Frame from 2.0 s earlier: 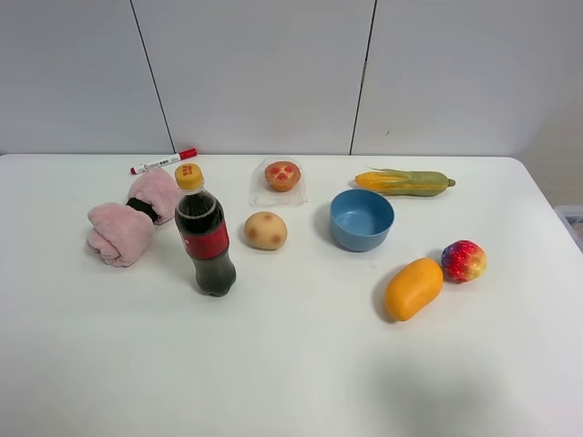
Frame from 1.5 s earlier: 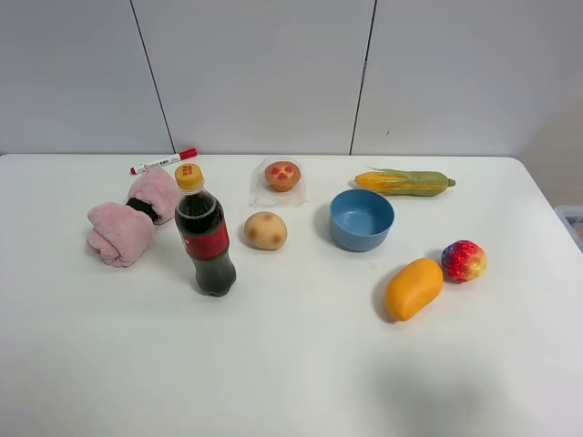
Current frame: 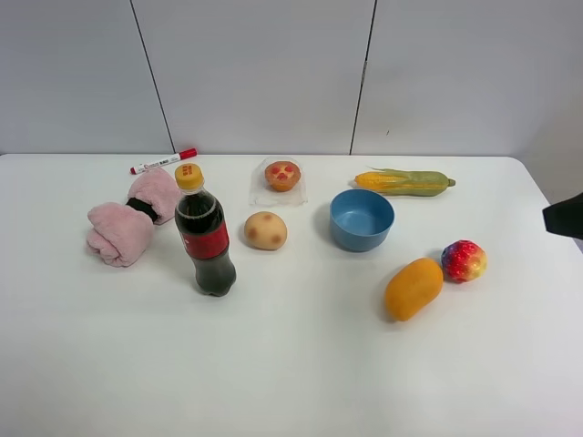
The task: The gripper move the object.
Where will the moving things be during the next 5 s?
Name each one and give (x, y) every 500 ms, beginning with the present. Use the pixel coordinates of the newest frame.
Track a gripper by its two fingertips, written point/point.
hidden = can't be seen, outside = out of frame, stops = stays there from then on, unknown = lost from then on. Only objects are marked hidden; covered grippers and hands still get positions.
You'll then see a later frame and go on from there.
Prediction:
tan spotted potato: (265, 230) (265, 230) (265, 230) (265, 230) (265, 230) (265, 230) (265, 230) (265, 230) (268, 226) (280, 208) (335, 178)
black robot gripper: outside outside (435, 241)/(401, 230) (338, 203)/(342, 194) (278, 211)/(293, 198) (264, 228)/(281, 208) (257, 241)/(278, 214) (252, 249)/(275, 218) (261, 237)/(273, 216) (271, 218)/(285, 198) (324, 187)/(340, 168)

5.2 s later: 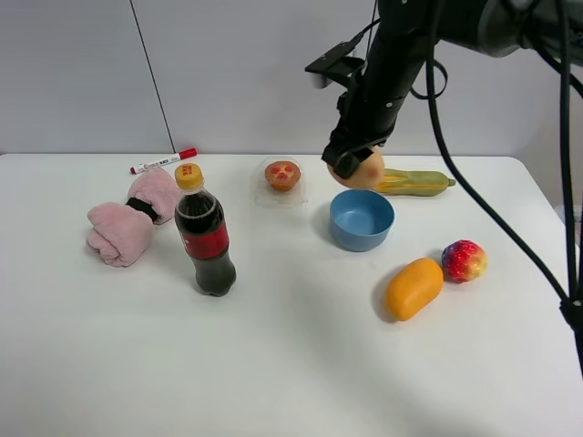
tan spotted potato: (356, 166) (431, 160) (502, 193) (470, 204) (448, 214) (436, 222) stops
black robot gripper: (345, 175)/(362, 156) (418, 169)/(435, 150) (487, 200)/(500, 180) (463, 212)/(460, 192) (443, 224)/(435, 203) (432, 229)/(424, 209) (453, 213)/(434, 201) (516, 209)/(479, 208) outside outside outside

